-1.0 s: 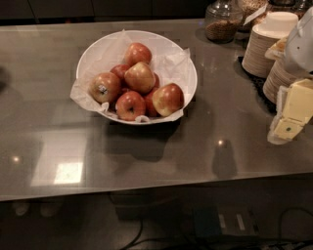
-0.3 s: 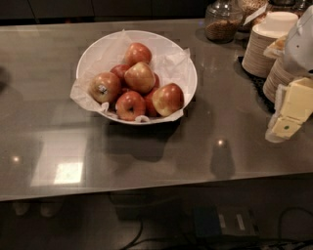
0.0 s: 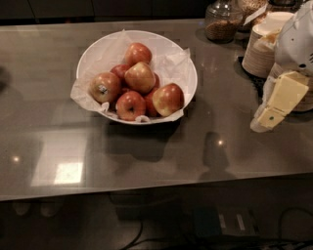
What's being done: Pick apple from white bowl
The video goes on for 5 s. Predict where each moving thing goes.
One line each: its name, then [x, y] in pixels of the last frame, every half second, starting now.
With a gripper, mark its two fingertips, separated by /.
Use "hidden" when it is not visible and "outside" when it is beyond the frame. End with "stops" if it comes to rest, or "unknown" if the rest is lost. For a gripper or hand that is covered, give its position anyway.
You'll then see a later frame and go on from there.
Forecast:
robot gripper with yellow fingers: [256, 126]/[256, 45] [228, 109]/[229, 29] [210, 103]/[214, 26] [197, 103]/[205, 31] [179, 98]/[187, 45] [165, 93]/[172, 55] [153, 88]/[158, 59] [148, 87]/[154, 53] [144, 86]/[150, 50] [140, 88]/[147, 54] [136, 88]/[142, 58]

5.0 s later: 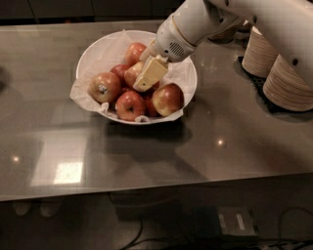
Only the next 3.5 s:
red-yellow apple: [140, 78] [140, 78] [140, 78] [140, 78] [141, 78] [140, 77] [138, 75] [143, 55]
robot gripper with yellow fingers: [136, 88]/[142, 58] [133, 88]/[140, 60] [129, 87]/[137, 62] [128, 87]/[135, 64] [128, 86]/[135, 64] [127, 85]/[135, 63] [126, 83]/[132, 61] [133, 68]/[136, 42]

